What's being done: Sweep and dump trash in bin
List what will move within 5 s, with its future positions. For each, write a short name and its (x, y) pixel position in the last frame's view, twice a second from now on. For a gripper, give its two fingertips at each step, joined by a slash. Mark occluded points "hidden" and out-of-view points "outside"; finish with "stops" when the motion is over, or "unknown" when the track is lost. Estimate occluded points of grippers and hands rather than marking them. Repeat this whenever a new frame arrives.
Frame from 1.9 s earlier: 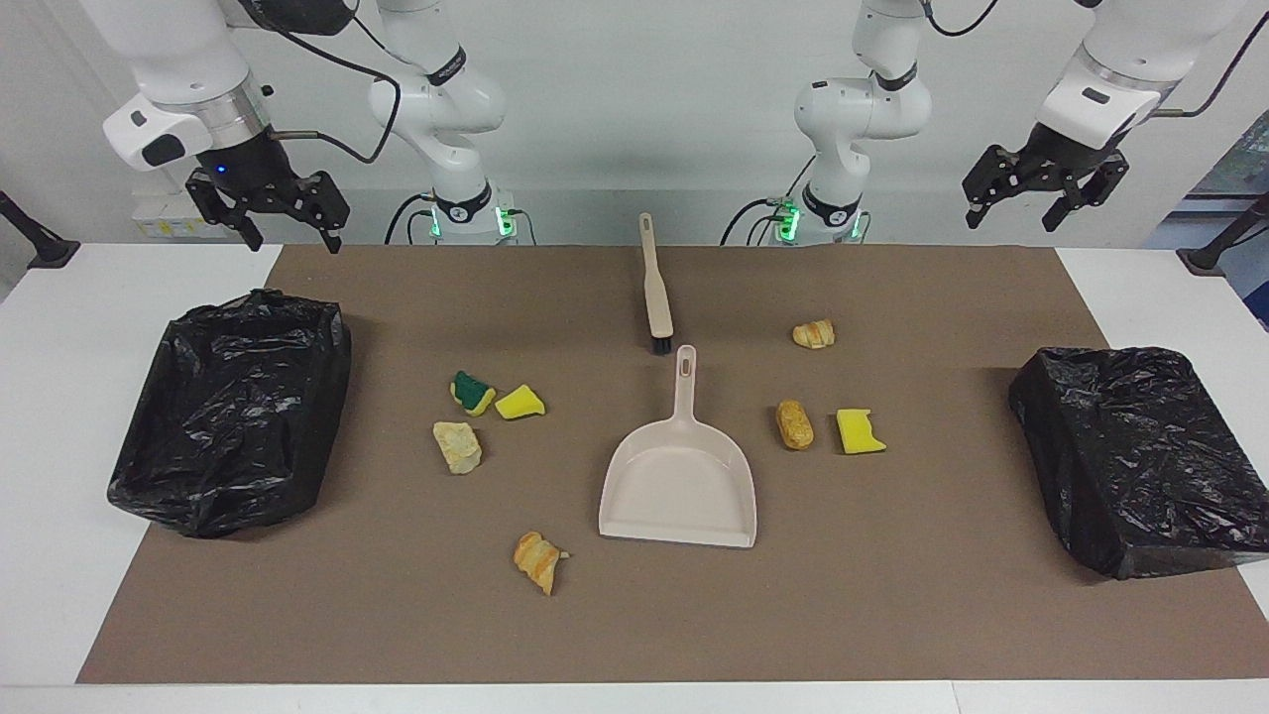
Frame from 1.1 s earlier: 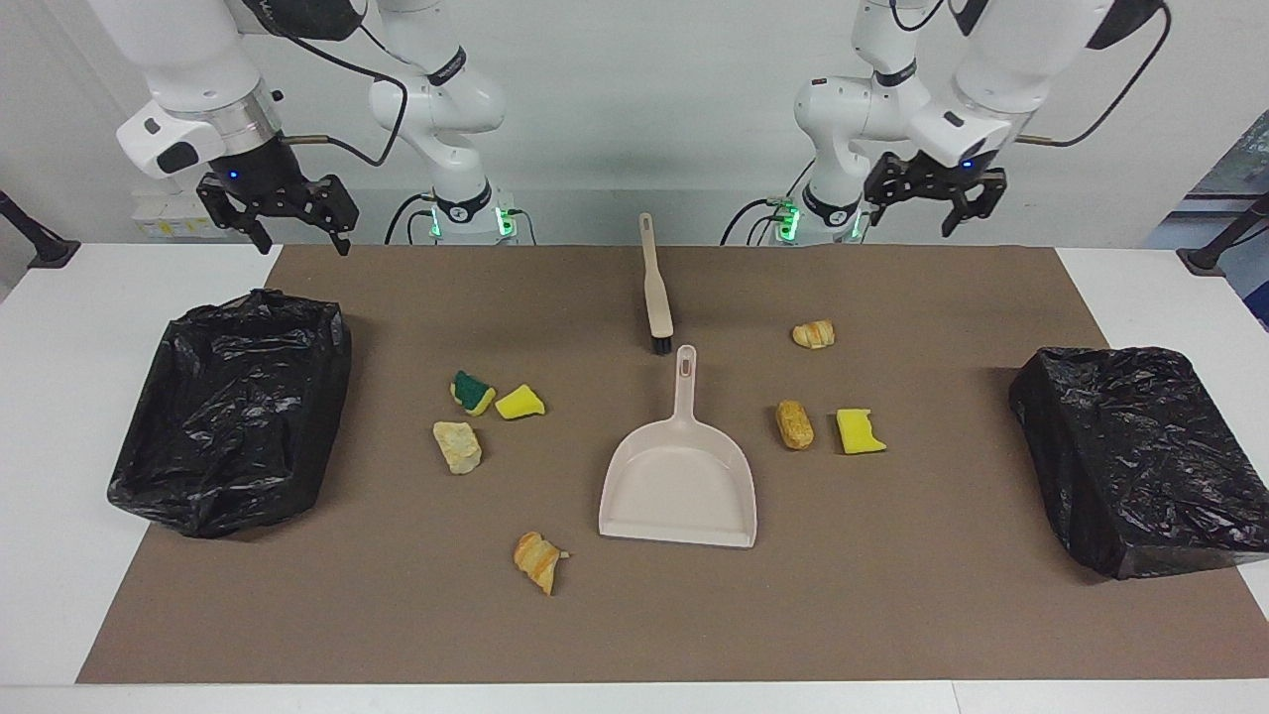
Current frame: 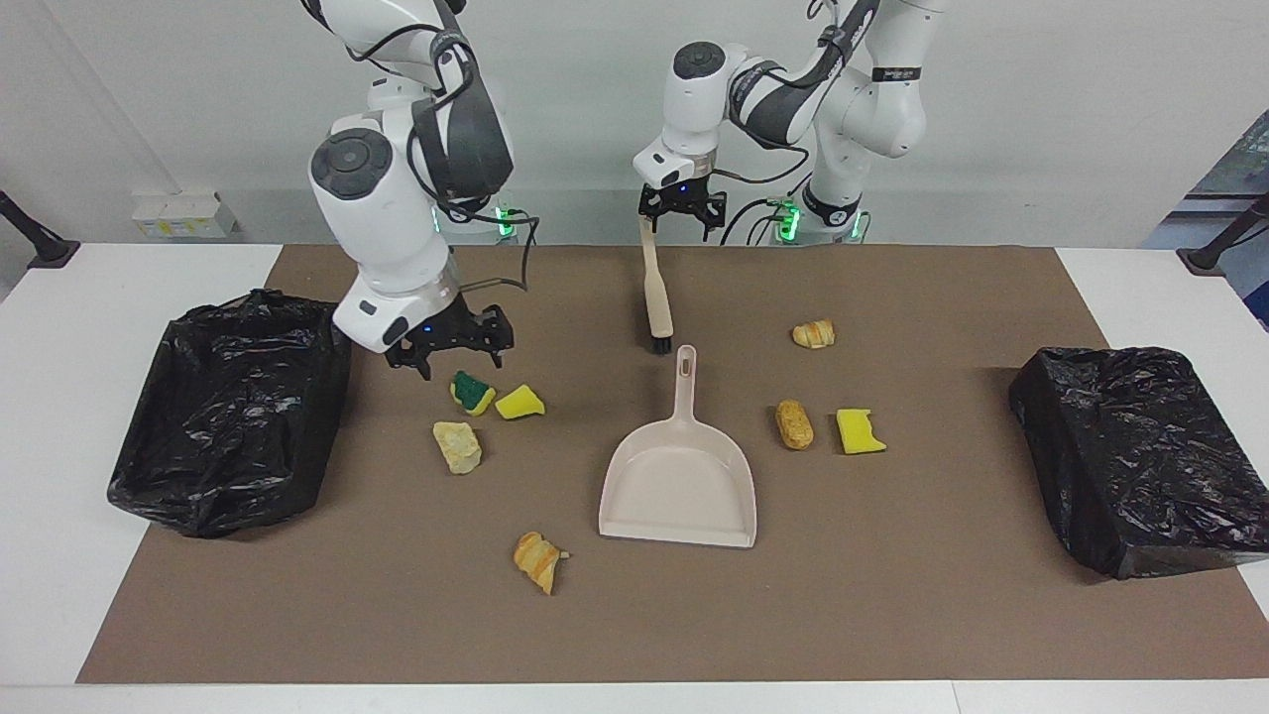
beige dustpan: (678, 476) (678, 476) (678, 476) (678, 476) (672, 475) (678, 477) (700, 475) (667, 442) (636, 411) (636, 402) (650, 393)
beige hand brush: (656, 292) (656, 292) (656, 292) hidden hidden hidden (741, 298) (792, 309) (825, 341) (859, 361) (914, 372)
small striped pastry: (813, 333) (813, 333) (813, 333) (813, 333) (813, 333) (813, 333) (813, 333) (819, 338) (834, 355) (841, 369) (841, 369)
robot's left gripper: (654, 231)/(701, 239) (637, 243)/(682, 250) (639, 244)/(675, 250) (639, 249)/(667, 254) (657, 252)/(669, 255) (717, 238)/(729, 241) (774, 243)/(785, 250) (834, 268)/(843, 277) (861, 308)/(872, 317) (886, 307)/(899, 316) (913, 311)/(929, 313)
robot's right gripper: (431, 375)/(496, 365) (532, 388)/(593, 385) (625, 386)/(682, 391) (664, 381)/(719, 387) (656, 379)/(703, 385) (667, 380)/(687, 379) (628, 397)/(646, 388) (566, 405)/(574, 388) (540, 407)/(541, 389) (539, 402)/(540, 384) (559, 393)/(558, 376)

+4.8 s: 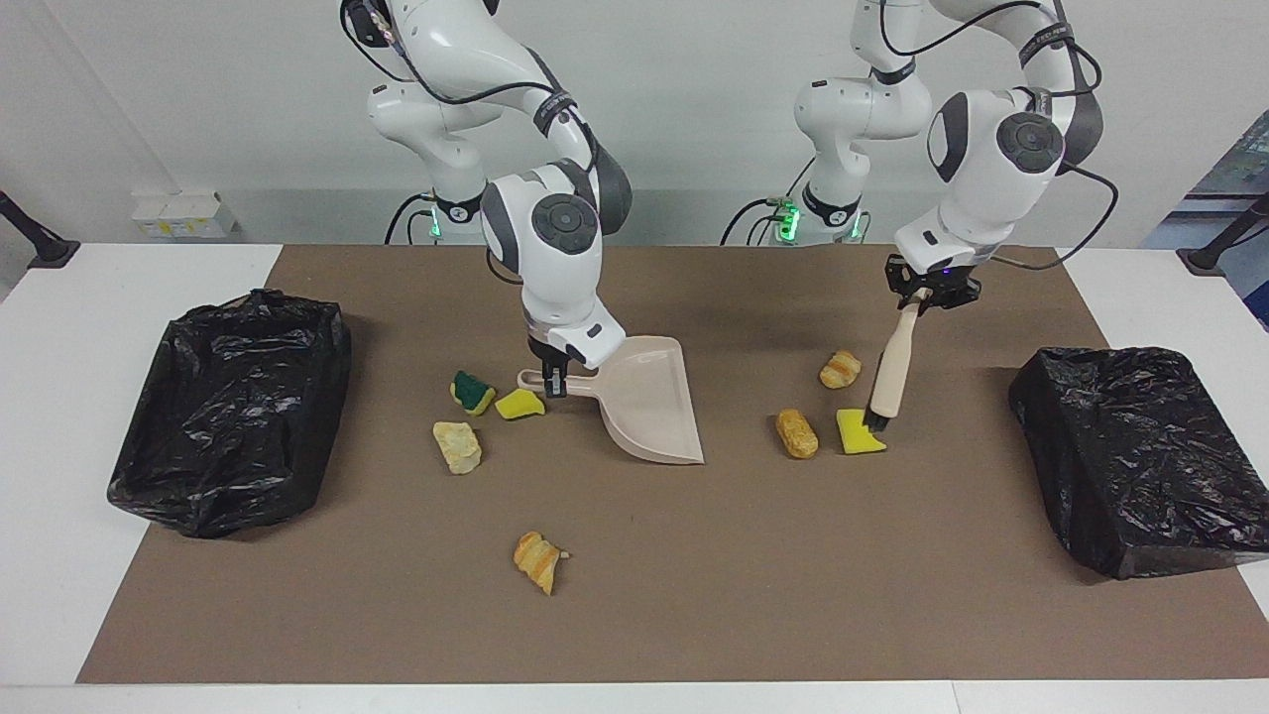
beige hand brush: (894, 365) (927, 382) (883, 395) (807, 386) (789, 361) (836, 333) (844, 344) (805, 375) (737, 388) (674, 357) (672, 327)
small striped pastry: (841, 369) (841, 369) (838, 368) (828, 367) (827, 367) (827, 367) (822, 369) (785, 386) (712, 400) (648, 371) (646, 367)
golden oval bread roll: (797, 432) (797, 432) (790, 432) (752, 426) (720, 418) (721, 418) (722, 418) (722, 418) (708, 430) (642, 412) (628, 411)
notched yellow sponge piece: (859, 430) (859, 430) (845, 429) (779, 414) (740, 394) (740, 393) (740, 393) (738, 393) (688, 386) (625, 373) (626, 373)
robot's left gripper: (902, 307)/(917, 312) (907, 317)/(921, 315) (859, 340)/(873, 338) (790, 328)/(805, 328) (769, 299)/(783, 299) (808, 277)/(820, 271) (804, 300)/(815, 294) (778, 332)/(791, 328) (718, 337)/(732, 337) (663, 304)/(677, 305) (665, 270)/(680, 272)

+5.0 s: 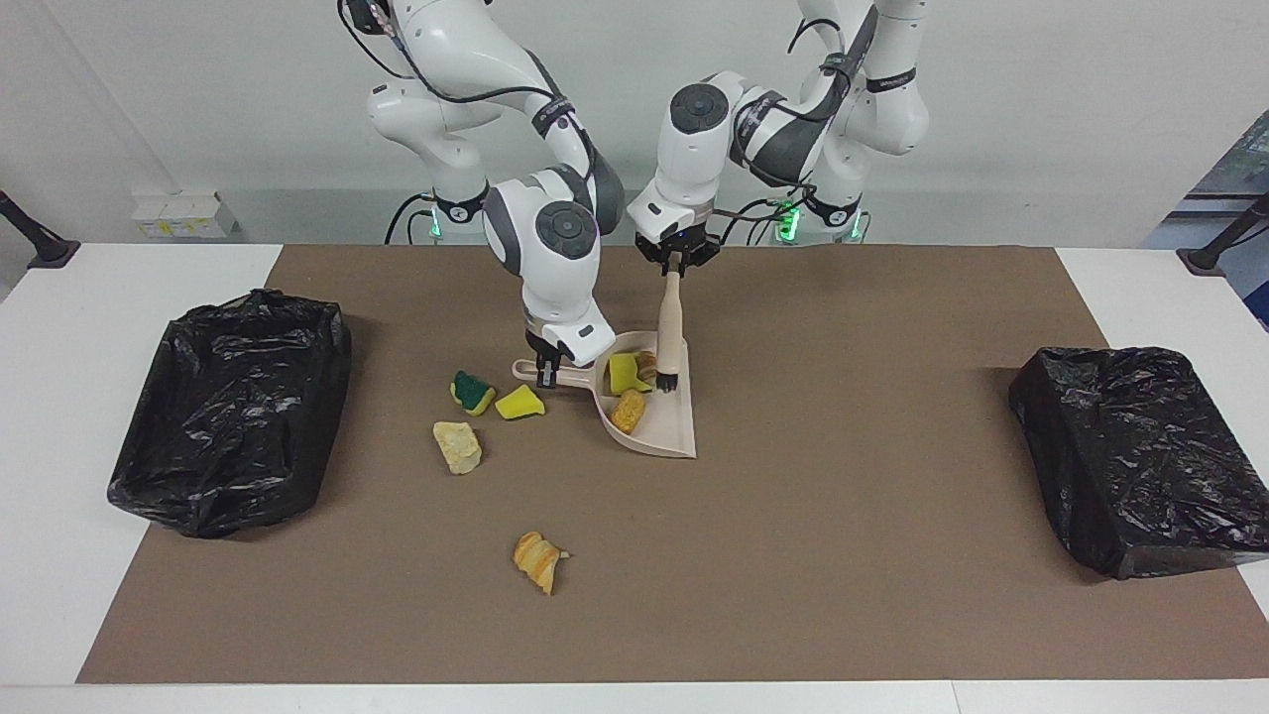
beige dustpan: (640, 391) (634, 395) (598, 387) (537, 389) (432, 394) (309, 374) (208, 358) (164, 357) (183, 327) (297, 367) (419, 416)
beige hand brush: (670, 329) (692, 299) (695, 265) (672, 253) stops
small striped pastry: (646, 367) (640, 371) (606, 363) (548, 363) (453, 369) (336, 352) (261, 343) (292, 363) stops
golden oval bread roll: (629, 411) (622, 414) (586, 409) (518, 412) (412, 418) (287, 396) (210, 385) (265, 432) (274, 442) stops
notched yellow sponge piece: (627, 373) (616, 379) (580, 369) (519, 369) (419, 373) (300, 352) (222, 339) (255, 373) (262, 393) stops
robot's left gripper: (663, 274)/(677, 276) (681, 245)/(695, 245) (681, 218)/(694, 217) (657, 208)/(669, 208) (654, 215)/(667, 214) (652, 236)/(686, 232) (721, 300)/(769, 295) (839, 343)/(894, 343) (931, 303)/(997, 308) (971, 255)/(1046, 262) (985, 261)/(1059, 269)
robot's right gripper: (544, 386)/(546, 369) (536, 400)/(536, 383) (492, 389)/(493, 371) (421, 383)/(424, 364) (308, 383)/(314, 363) (171, 355)/(180, 336) (54, 319)/(66, 300) (25, 314)/(35, 294) (30, 266)/(42, 246) (169, 304)/(185, 287) (318, 332)/(337, 318)

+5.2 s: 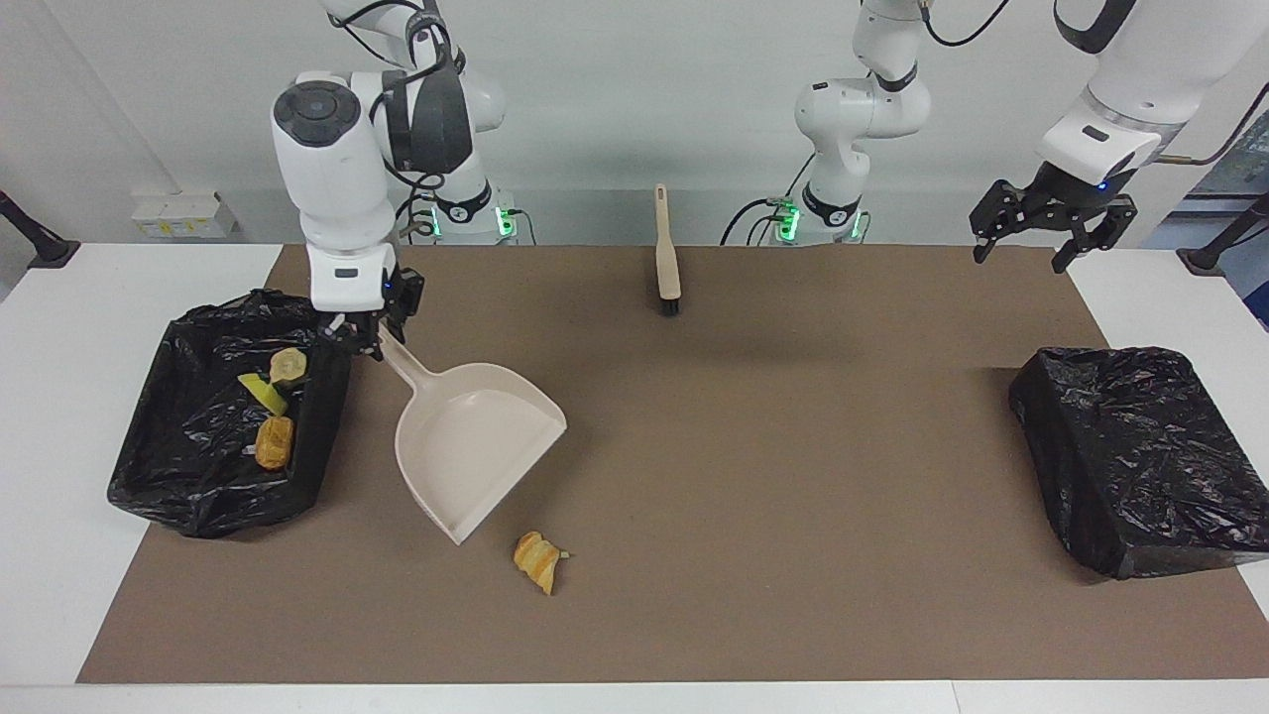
beige dustpan: (470, 438) (579, 477) (663, 480) (676, 469) stops
beige hand brush: (666, 260) (666, 260) hidden hidden hidden (666, 260) (666, 260) (666, 260) (666, 260) (646, 255) (603, 249)
robot's left gripper: (982, 258)/(1055, 267) (986, 257)/(1058, 262) (991, 256)/(1062, 261) (989, 255)/(1061, 259) (988, 254)/(1059, 259) (981, 256)/(1052, 262) (893, 293)/(963, 302) (760, 333)/(822, 341) (651, 363)/(706, 371) (635, 376)/(687, 382) (655, 384)/(677, 386)
robot's right gripper: (375, 356)/(393, 342) (514, 396)/(534, 387) (635, 380)/(654, 376) (659, 369)/(678, 369) (654, 368)/(680, 367) (631, 309)/(686, 309) (635, 253)/(684, 251) (643, 228)/(686, 226) (648, 230)/(674, 229) (654, 228)/(665, 228) (602, 209)/(614, 211)

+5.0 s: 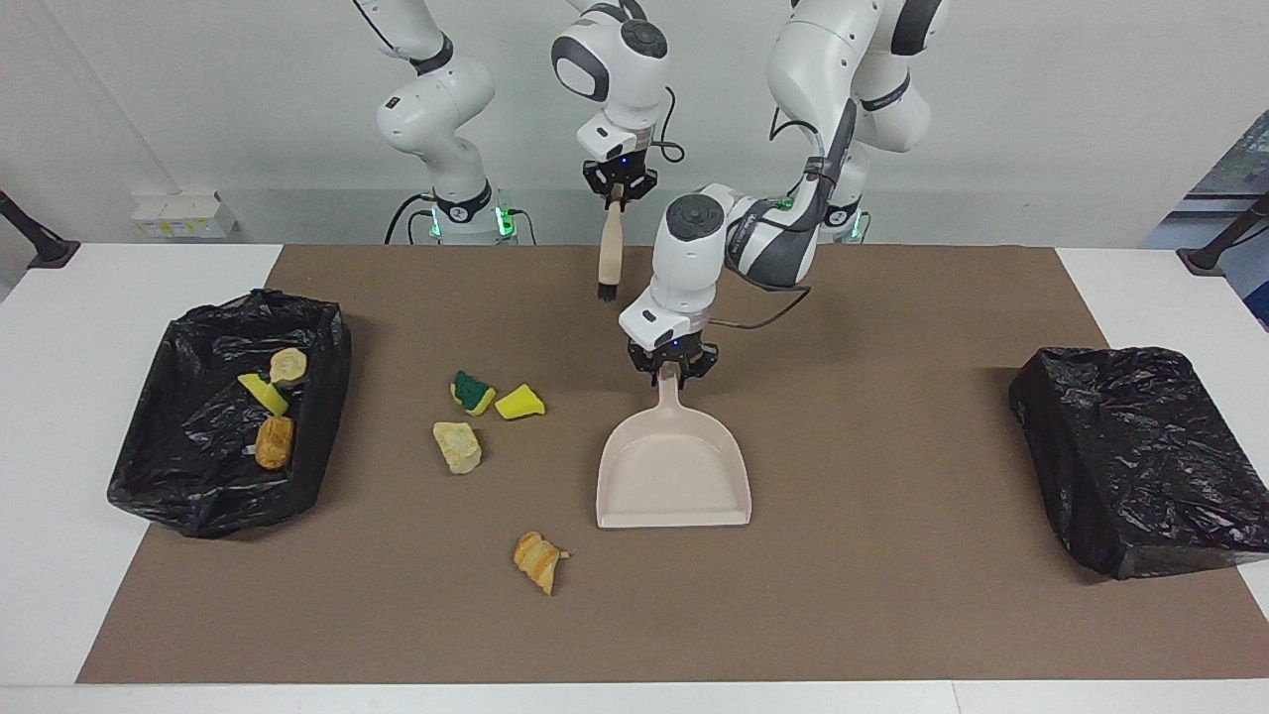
beige dustpan: (672, 462) (686, 462) (709, 460) (738, 466) (740, 468) (736, 465) (719, 447) (691, 421) (666, 405) stops
beige hand brush: (611, 246) (522, 300) (459, 353) (433, 387) (448, 394) (466, 389) (431, 393) (414, 398) (458, 402) (503, 403) (570, 384)
green-topped sponge piece: (472, 391) (472, 391) (472, 391) (472, 391) (475, 390) (499, 387) (498, 387) (498, 387) (498, 387) (527, 388) (598, 383)
yellow sponge wedge: (520, 403) (520, 403) (520, 403) (520, 403) (520, 403) (527, 403) (527, 403) (527, 403) (527, 403) (551, 406) (609, 411)
pale bread chunk: (458, 446) (458, 446) (459, 447) (460, 449) (463, 452) (498, 450) (496, 450) (496, 450) (498, 450) (527, 459) (562, 461)
robot's left gripper: (653, 383)/(679, 386) (695, 381)/(707, 383) (749, 384)/(754, 386) (793, 393)/(808, 402) (781, 379)/(822, 411) (786, 389)/(809, 408) (802, 393)/(813, 407) (768, 369)/(776, 384) (747, 363)/(754, 378) stops
robot's right gripper: (607, 209)/(619, 211) (523, 251)/(537, 254) (446, 314)/(461, 314) (406, 345)/(421, 342) (425, 352)/(440, 349) (439, 339)/(454, 335) (408, 344)/(423, 340) (391, 350)/(406, 347) (450, 352)/(464, 352) (500, 364)/(514, 363) (562, 350)/(575, 349)

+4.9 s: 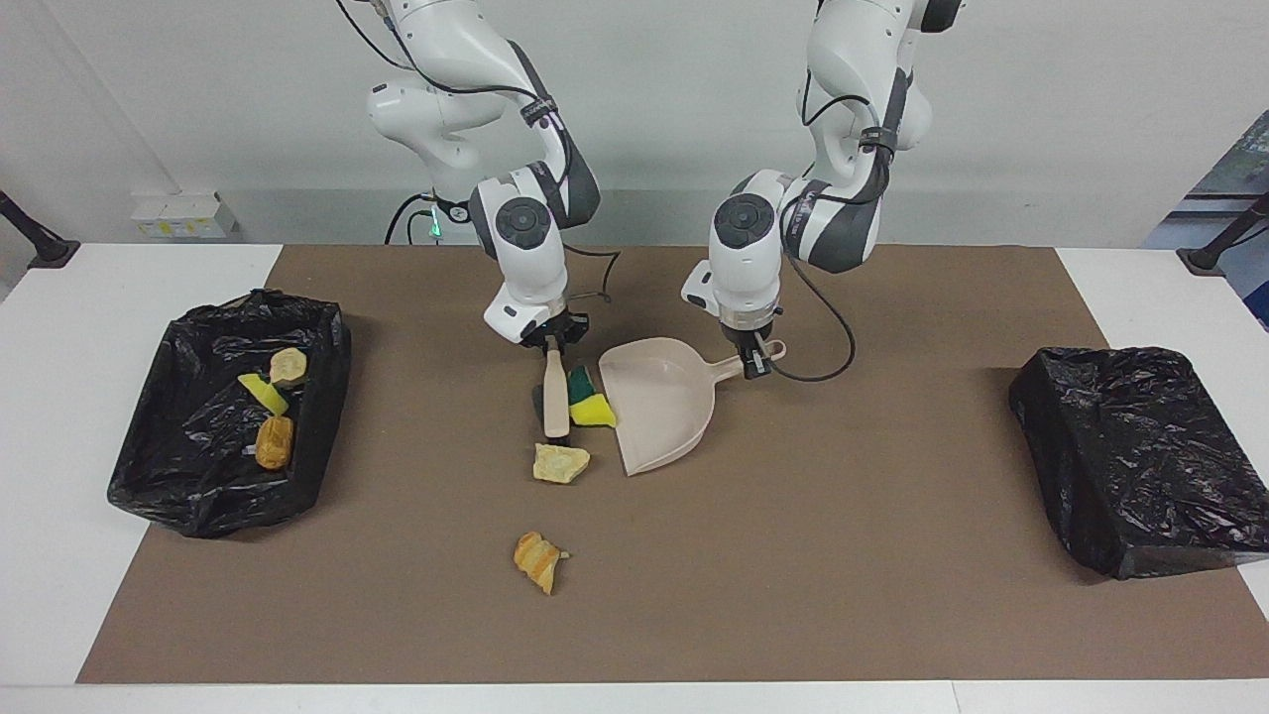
beige dustpan: (662, 399) (664, 401) (675, 421) (689, 435) (680, 429) (678, 426) (678, 425) (678, 423) (680, 417) (679, 412) (697, 406)
beige hand brush: (553, 389) (619, 371) (602, 388) (531, 449) (491, 515) (491, 535) (556, 488) (629, 441) (669, 413) (625, 412) (579, 414)
green-topped sponge piece: (579, 387) (655, 373) (665, 393) (671, 408) (660, 404) (660, 403) (665, 399) (677, 393) (692, 386) (691, 382) (709, 376)
yellow sponge wedge: (593, 411) (659, 411) (675, 435) (692, 451) (684, 445) (682, 442) (690, 436) (707, 423) (713, 418) (709, 415) (726, 413)
pale bread chunk: (561, 462) (563, 458) (563, 458) (563, 458) (563, 458) (563, 458) (590, 445) (648, 416) (676, 392) (658, 393) (672, 389)
croissant piece: (537, 561) (537, 561) (537, 561) (537, 561) (538, 561) (543, 558) (598, 521) (675, 470) (707, 446) (694, 444) (706, 440)
robot's left gripper: (743, 361)/(750, 376) (746, 363)/(752, 378) (751, 372)/(760, 386) (757, 375)/(769, 388) (743, 366)/(755, 378) (742, 364)/(754, 376) (742, 362)/(754, 374) (744, 361)/(756, 373) (756, 365)/(766, 378) (759, 368)/(767, 382) (776, 369)/(784, 384)
robot's right gripper: (547, 354)/(561, 352) (604, 331)/(616, 328) (588, 339)/(602, 335) (501, 398)/(516, 395) (445, 475)/(460, 470) (445, 491)/(460, 485) (512, 444)/(525, 439) (594, 395)/(607, 390) (638, 363)/(651, 357) (588, 361)/(602, 356) (557, 356)/(572, 352)

